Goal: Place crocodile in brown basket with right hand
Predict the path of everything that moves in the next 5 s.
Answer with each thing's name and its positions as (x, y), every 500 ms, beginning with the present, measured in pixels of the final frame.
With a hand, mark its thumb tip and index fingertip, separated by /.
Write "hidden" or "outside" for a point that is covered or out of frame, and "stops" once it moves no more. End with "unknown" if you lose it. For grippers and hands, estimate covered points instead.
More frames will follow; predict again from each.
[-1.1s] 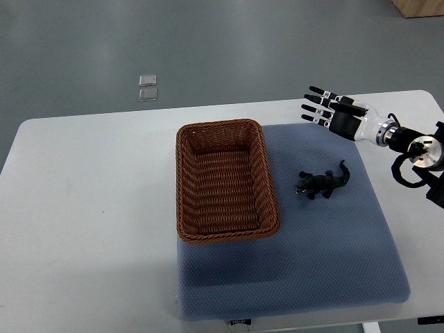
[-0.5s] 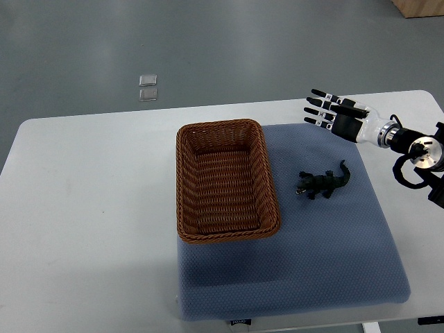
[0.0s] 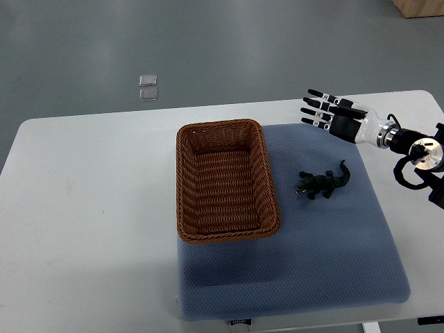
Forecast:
dark green toy crocodile: (324, 182) (324, 182) (324, 182) (324, 182) (324, 182) (324, 182) (324, 182) (324, 182) (324, 182) (322, 176) (321, 167)
white and black robot hand: (330, 108)/(309, 91) (346, 106)/(324, 85) (354, 117)/(327, 93) (351, 151)/(313, 120) (347, 175)/(302, 142) (342, 187)/(297, 158) (338, 194)/(293, 168) (338, 194)/(296, 173) (338, 192)/(304, 176) (335, 185)/(306, 170) (335, 177)/(305, 161)

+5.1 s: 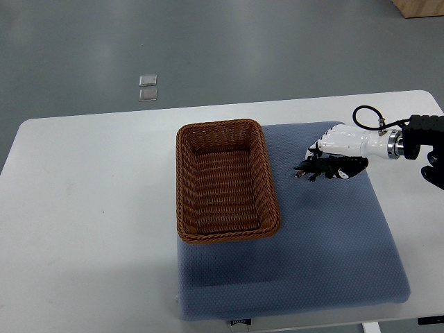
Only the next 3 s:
dark green toy crocodile: (321, 165) (293, 150) (260, 142) (215, 160) (211, 169) stops
white and black robot hand: (334, 176)/(305, 160) (309, 159)/(279, 142) (278, 149)/(247, 132) (232, 164)/(196, 146) (234, 170)/(191, 135) (272, 141)/(238, 112) (311, 111)/(286, 90)

